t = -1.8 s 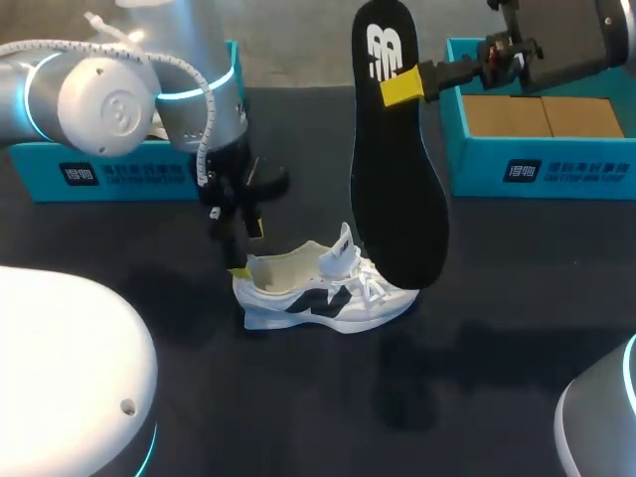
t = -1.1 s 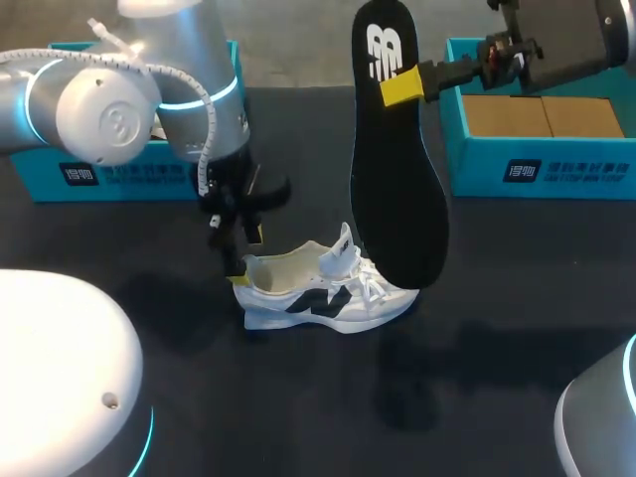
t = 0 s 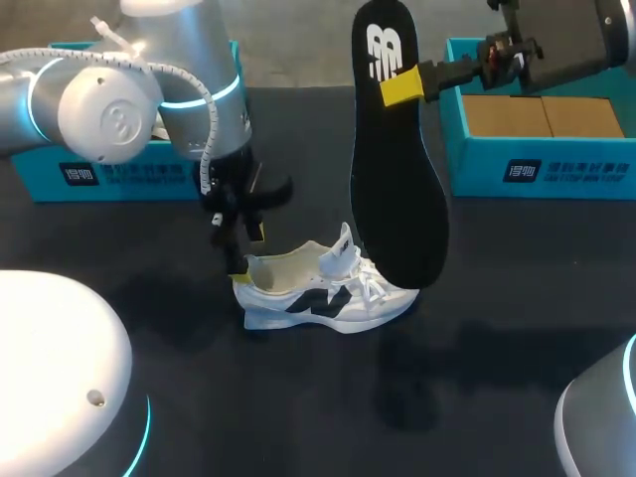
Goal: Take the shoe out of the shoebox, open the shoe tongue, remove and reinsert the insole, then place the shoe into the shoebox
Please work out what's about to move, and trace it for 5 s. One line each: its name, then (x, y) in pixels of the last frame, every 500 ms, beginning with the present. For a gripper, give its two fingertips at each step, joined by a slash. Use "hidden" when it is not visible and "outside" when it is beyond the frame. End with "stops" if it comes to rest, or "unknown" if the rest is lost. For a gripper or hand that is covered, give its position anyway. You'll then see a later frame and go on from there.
white sneaker: (324, 288) (324, 288) (324, 288) (324, 288) (324, 287) (321, 287) (312, 287) (308, 281) (314, 275) (323, 279) (324, 291)
robot's left gripper: (256, 242)/(246, 279) (274, 234)/(267, 274) (303, 228)/(300, 266) (319, 236)/(317, 271) (318, 252)/(317, 270) (319, 266)/(319, 267) (306, 262)/(305, 264) (310, 260)/(308, 260) (322, 258)/(320, 258) (333, 263)/(331, 263) (339, 279)/(337, 279)

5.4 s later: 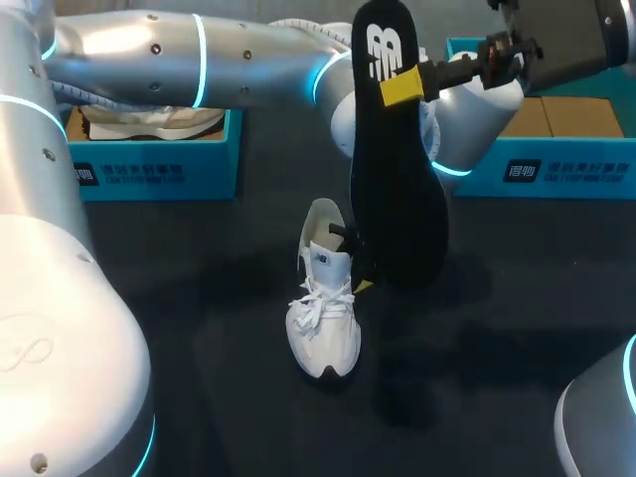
black and blue insole: (395, 150) (395, 150) (395, 150) (395, 150) (395, 150) (395, 150) (402, 129) (410, 125) (404, 133) (396, 132) (377, 124)
robot's left gripper: (349, 285)/(333, 281) (375, 254)/(327, 253) (367, 205)/(316, 213) (351, 173)/(295, 189) (345, 165)/(292, 192) (345, 163)/(293, 192) (346, 137)/(299, 175) (341, 111)/(303, 157) (330, 71)/(302, 125) (319, 63)/(304, 117) (316, 72)/(315, 125)
robot's right gripper: (383, 96)/(383, 97) (383, 96)/(383, 97) (383, 96)/(383, 97) (383, 96)/(383, 97) (383, 96)/(383, 97) (383, 96)/(383, 97) (398, 67)/(398, 68) (413, 56)/(412, 58) (415, 61)/(414, 64) (406, 71)/(406, 74) (384, 64)/(384, 66)

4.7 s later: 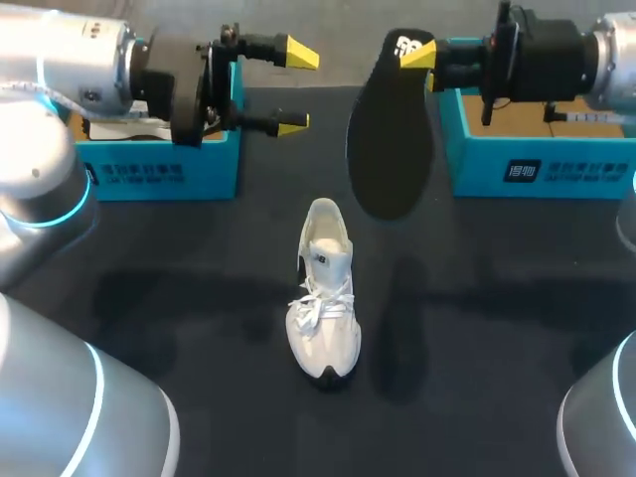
black and blue insole: (393, 126) (367, 122) (343, 126) (347, 123) (344, 119) (341, 114) (339, 110) (337, 108) (337, 108) (334, 111) (328, 108)
robot's left gripper: (317, 65)/(308, 118) (323, 75)/(323, 129) (337, 79)/(336, 131) (332, 96)/(332, 129) (335, 113)/(335, 117) (335, 111)/(335, 115) (326, 103)/(327, 107) (325, 102)/(325, 106) (324, 102)/(324, 106) (324, 102)/(324, 106) (315, 103)/(315, 108)
robot's right gripper: (400, 65)/(400, 67) (371, 65)/(371, 67) (346, 71)/(346, 73) (350, 68)/(351, 70) (347, 74)/(348, 76) (354, 52)/(355, 87) (393, 50)/(391, 112) (423, 68)/(420, 128) stops

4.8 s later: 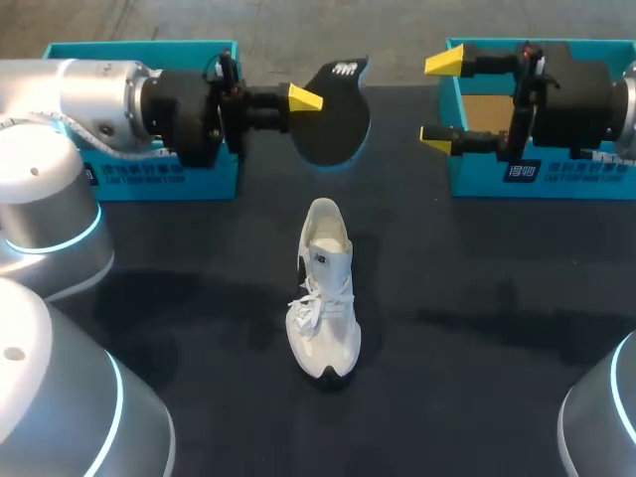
black and blue insole: (332, 112) (322, 102) (319, 93) (324, 93) (327, 110) (327, 134) (325, 143) (327, 149) (328, 152) stops
robot's left gripper: (321, 105)/(321, 109) (303, 97)/(303, 102) (308, 88)/(308, 92) (311, 84)/(311, 87) (316, 96)/(315, 97) (314, 114)/(313, 113) (313, 116)/(312, 114) (316, 120)/(315, 117) (317, 124)/(316, 121) stops
robot's right gripper: (425, 70)/(421, 130) (425, 70)/(421, 130) (425, 70)/(421, 130) (425, 70)/(421, 130) (425, 70)/(421, 130) (425, 70)/(421, 130) (425, 70)/(421, 130) (415, 67)/(423, 125) (390, 38)/(420, 97) (343, 34)/(399, 81) (332, 36)/(405, 65)

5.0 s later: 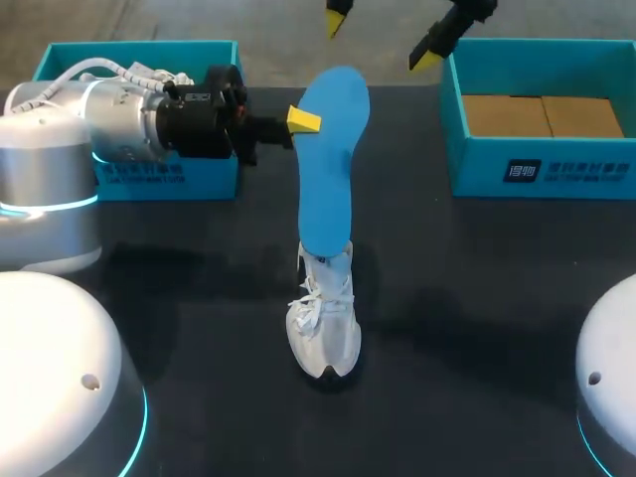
robot's right gripper: (332, 36)/(405, 65) (304, 49)/(384, 63) (291, 68)/(372, 69) (285, 68)/(366, 66) (282, 63)/(363, 65) (312, 67)/(392, 80) (344, 73)/(417, 98) (367, 71)/(429, 105) (381, 81)/(427, 123) (397, 97)/(424, 143) (411, 107)/(416, 156)

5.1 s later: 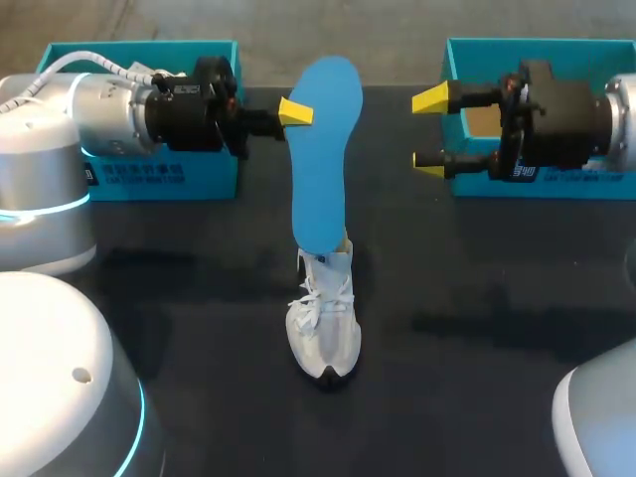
black and blue insole: (322, 150) (322, 150) (324, 146) (326, 120) (327, 112) (327, 107) (324, 109) (322, 122) stops
robot's left gripper: (312, 119)/(312, 116) (313, 118)/(313, 115) (314, 118)/(314, 116) (314, 107)/(313, 107) (315, 109)/(315, 110) (315, 111)/(315, 113) (311, 109)/(311, 113) (310, 116)/(310, 120) (307, 125)/(306, 128) stops
robot's right gripper: (413, 109)/(414, 158) (411, 116)/(408, 166) (410, 116)/(407, 165) (411, 116)/(408, 165) (410, 115)/(407, 165) (411, 115)/(408, 165) (411, 115)/(408, 165) (410, 115)/(407, 164) (410, 114)/(407, 164) (410, 115)/(407, 164) (400, 110)/(398, 160)

